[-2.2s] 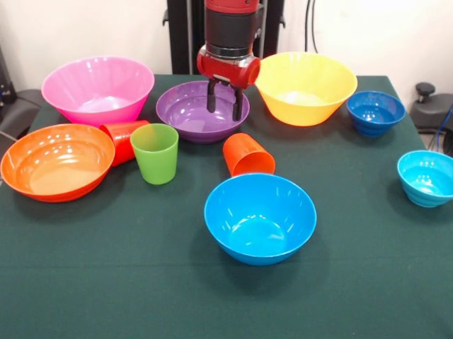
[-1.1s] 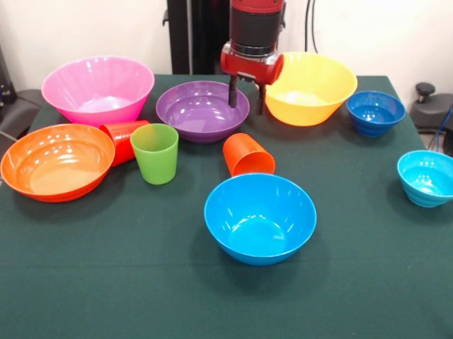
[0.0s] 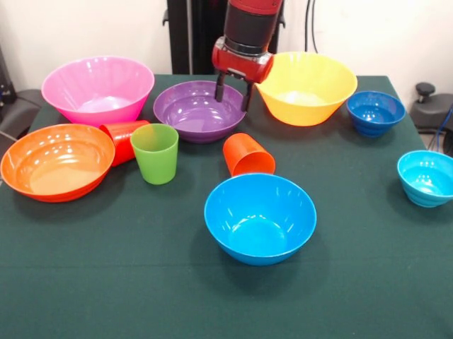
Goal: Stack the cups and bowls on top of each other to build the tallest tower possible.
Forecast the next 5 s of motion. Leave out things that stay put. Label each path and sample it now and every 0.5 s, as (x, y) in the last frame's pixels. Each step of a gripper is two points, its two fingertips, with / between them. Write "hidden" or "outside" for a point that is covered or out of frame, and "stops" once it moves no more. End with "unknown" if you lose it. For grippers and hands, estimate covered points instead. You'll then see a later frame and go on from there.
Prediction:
purple bowl: (200, 111) (200, 111) (201, 112) (205, 113) (205, 114) (205, 114) (205, 114) (205, 114) (205, 114) (196, 110) (186, 108)
gripper: (243, 108)/(224, 101) (234, 110)/(215, 103) (235, 119)/(216, 112) (243, 117)/(224, 110) (248, 111)/(228, 104) (249, 111)/(229, 104) (250, 114)/(230, 108) (256, 121)/(235, 116) (260, 123)/(240, 118) (246, 111)/(240, 109) (230, 109)/(229, 108)

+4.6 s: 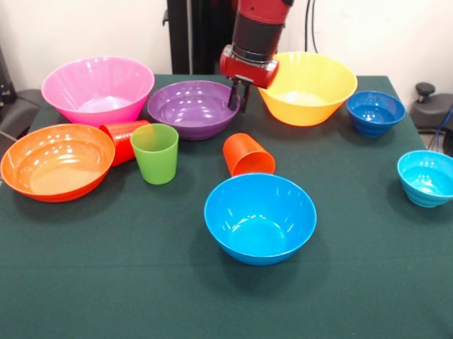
purple bowl: (194, 109) (184, 108) (186, 83) (202, 61) (218, 53) (229, 65) (223, 98) (216, 137) (215, 166) (222, 180) (230, 189)
large blue bowl: (260, 219) (260, 219) (260, 219) (260, 219) (260, 219) (260, 219) (260, 219) (260, 219) (262, 219) (272, 221) (286, 223)
gripper: (239, 109)/(237, 109) (227, 109)/(227, 108) (223, 86)/(223, 86) (241, 60)/(241, 60) (265, 45)/(265, 45) (284, 54)/(284, 54) (285, 93)/(285, 93) (268, 133)/(268, 133) (272, 172)/(272, 172) (279, 185)/(279, 185) (293, 188)/(293, 188)

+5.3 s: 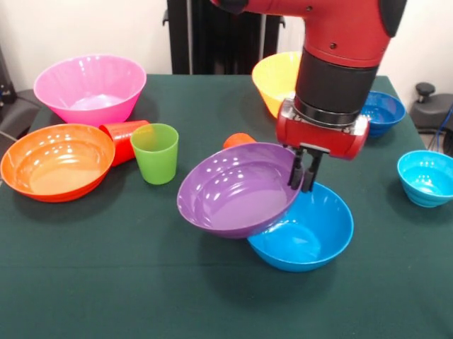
purple bowl: (240, 190) (254, 191) (255, 190) (258, 184) (260, 182) (266, 182) (276, 183) (292, 172) (301, 168) (306, 178) (306, 194)
large blue bowl: (297, 225) (304, 226) (306, 227) (306, 227) (306, 227) (311, 228) (319, 230) (322, 230) (322, 230) (325, 232) (337, 238)
gripper: (305, 190)/(305, 190) (322, 190)/(322, 190) (320, 189)/(320, 189) (323, 183)/(323, 183) (324, 182)/(324, 182) (327, 186)/(327, 186) (340, 184)/(340, 184) (354, 176)/(354, 176) (363, 171)/(363, 171) (371, 182)/(371, 182) (374, 197)/(374, 197)

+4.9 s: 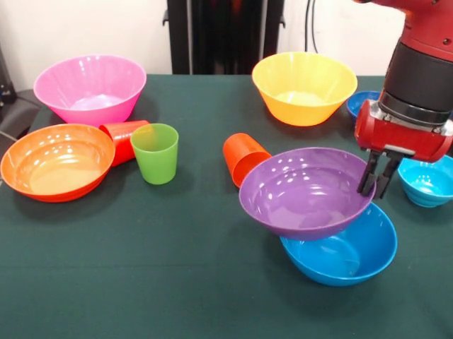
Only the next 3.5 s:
purple bowl: (307, 193) (302, 198) (305, 188) (310, 179) (321, 187) (335, 200) (341, 183) (334, 162)
large blue bowl: (337, 238) (338, 239) (338, 239) (339, 239) (351, 246) (373, 259) stops
gripper: (375, 194)/(375, 194) (369, 197)/(369, 197) (370, 190)/(370, 190) (373, 181)/(373, 181) (385, 187)/(385, 187) (404, 199)/(404, 199) (409, 177)/(409, 177) (385, 158)/(385, 158)

